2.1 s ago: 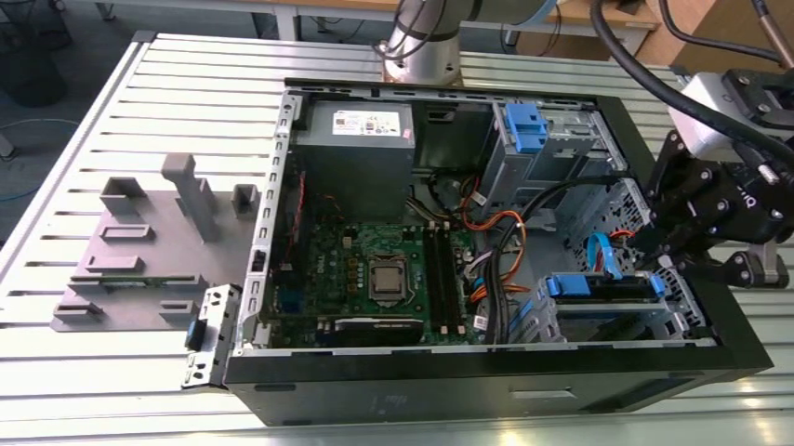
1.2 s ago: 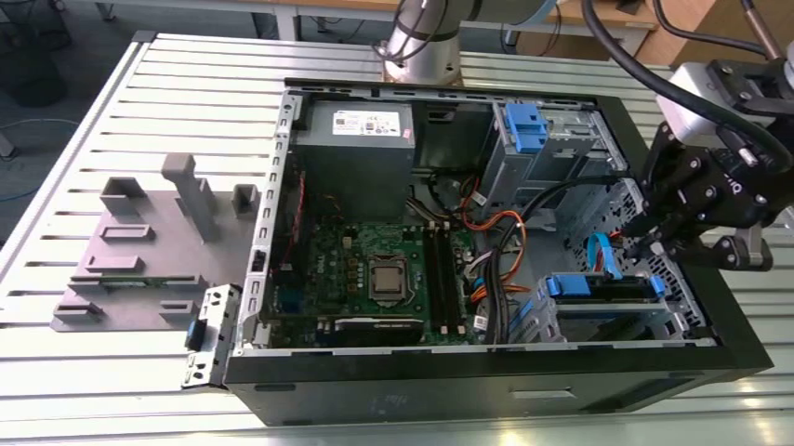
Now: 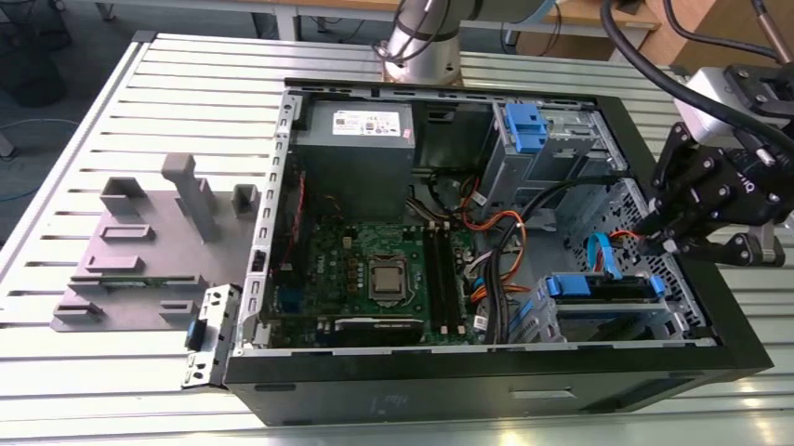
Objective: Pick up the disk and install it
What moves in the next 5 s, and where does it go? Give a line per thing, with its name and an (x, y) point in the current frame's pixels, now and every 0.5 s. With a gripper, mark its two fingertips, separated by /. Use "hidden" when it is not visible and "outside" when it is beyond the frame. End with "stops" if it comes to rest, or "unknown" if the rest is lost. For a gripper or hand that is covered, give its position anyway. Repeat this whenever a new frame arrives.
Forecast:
gripper: (645, 232)/(653, 250) (649, 233)/(656, 251) (648, 235)/(655, 253) (648, 235)/(655, 254) (649, 238)/(654, 251) (650, 242)/(653, 247) (653, 238)/(655, 243) (649, 238)/(652, 244) (648, 242)/(650, 247) stops

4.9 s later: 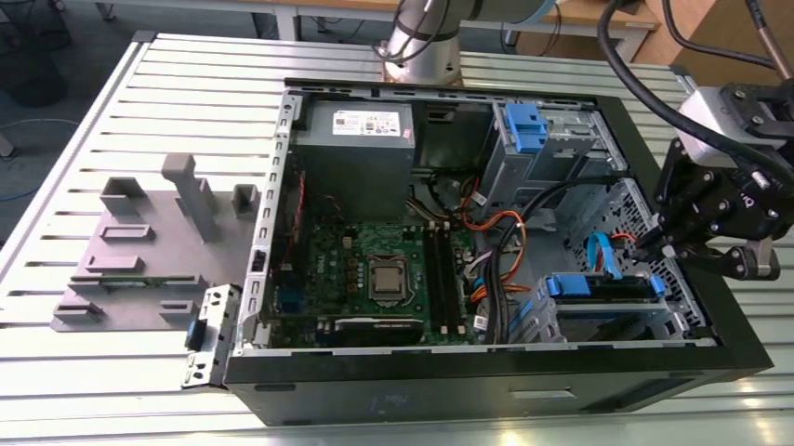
gripper: (649, 247)/(652, 253) (648, 251)/(651, 257) (647, 256)/(649, 262) (647, 260)/(650, 266) (650, 266)/(652, 272) (647, 270)/(649, 277) (646, 271)/(648, 277) (645, 271)/(648, 278) stops

